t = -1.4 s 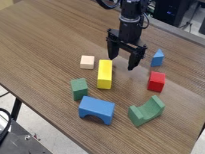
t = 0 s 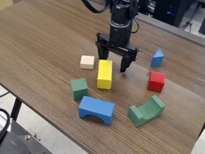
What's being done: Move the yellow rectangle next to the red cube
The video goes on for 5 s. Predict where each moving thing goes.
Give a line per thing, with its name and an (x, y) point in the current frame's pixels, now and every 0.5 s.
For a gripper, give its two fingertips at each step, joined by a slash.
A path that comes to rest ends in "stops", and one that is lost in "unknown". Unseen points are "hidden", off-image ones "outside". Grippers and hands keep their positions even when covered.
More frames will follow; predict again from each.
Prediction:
yellow rectangular block: (105, 74) (105, 74) (105, 74) (105, 74) (107, 75) (107, 74) (110, 73) (117, 71) (127, 69) (135, 67) (134, 67)
black robot gripper: (103, 62)/(122, 72) (97, 56)/(118, 64) (94, 56)/(117, 61) (93, 64)/(118, 66) (98, 73)/(124, 74) (99, 74)/(117, 75) (101, 72)/(119, 75) (109, 69)/(127, 73) (119, 67)/(137, 71) (126, 64)/(144, 69) (117, 59)/(137, 66)

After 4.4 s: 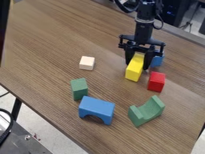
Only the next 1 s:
black robot gripper: (128, 65)/(145, 70) (119, 60)/(138, 67) (109, 56)/(132, 64)

